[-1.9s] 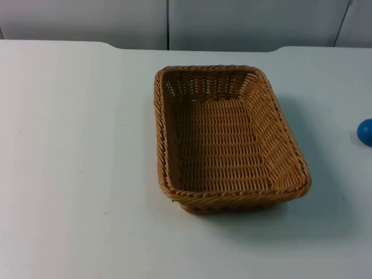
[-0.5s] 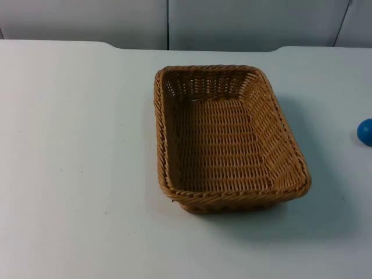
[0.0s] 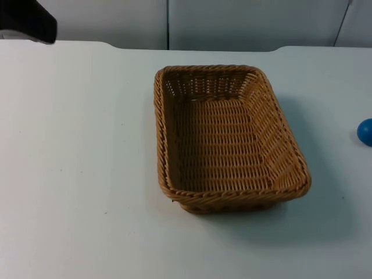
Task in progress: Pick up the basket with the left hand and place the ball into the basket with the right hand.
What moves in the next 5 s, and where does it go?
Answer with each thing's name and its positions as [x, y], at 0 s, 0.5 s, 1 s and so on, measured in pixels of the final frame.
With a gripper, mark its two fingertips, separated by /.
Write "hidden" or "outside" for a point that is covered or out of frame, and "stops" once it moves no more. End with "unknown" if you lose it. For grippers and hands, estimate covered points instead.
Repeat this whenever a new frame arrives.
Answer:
brown wicker basket: [228, 140] [228, 140] [228, 140] [228, 140] [228, 140] [226, 137] [224, 135] [206, 118] [168, 124] [154, 140] [156, 143]
left gripper: [55, 35]/[0, 58] [106, 51]/[50, 73] [152, 80]/[103, 101] [194, 108]/[143, 127] [202, 124]/[159, 142] [191, 125]/[162, 136] [179, 125]/[165, 129] [156, 107]/[146, 108] [116, 110]/[104, 111] [101, 126]/[87, 126] [103, 129]/[89, 129]

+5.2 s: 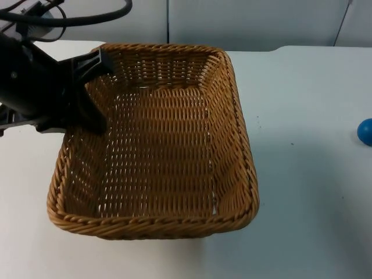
blue ball: [370, 133] [370, 133] [370, 133] [370, 133] [370, 132] [370, 132] hidden hidden hidden [191, 107] [186, 127]
right gripper: outside outside outside [349, 140]/[371, 131] [351, 140]/[371, 132] [355, 138]/[371, 131] outside outside outside [171, 121]/[204, 105] [167, 140]/[199, 124]

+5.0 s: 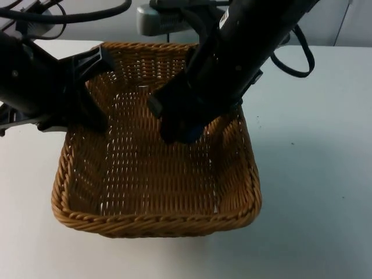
brown wicker basket: [158, 141] [158, 141] [158, 140] [158, 141] [157, 140] [155, 141] [150, 152] [145, 164] [140, 173] stops
blue ball: [186, 127] [181, 130] [180, 129] [183, 132] [182, 132] [178, 133] [172, 144] [166, 156] [160, 166] [157, 166] [162, 165]
left gripper: [105, 127]/[91, 128] [105, 127]/[91, 128] [105, 127]/[91, 127] [105, 127]/[91, 127] [104, 126]/[90, 127] [103, 128]/[90, 129] [100, 141]/[87, 141] [96, 153]/[85, 154] [96, 162]/[80, 164] [106, 151]/[67, 161] [115, 124]/[67, 140]
right gripper: [167, 140]/[199, 124] [162, 143]/[195, 127] [161, 142]/[194, 126] [150, 144]/[204, 120] [157, 129]/[212, 103] [166, 114]/[218, 88] outside outside outside outside outside

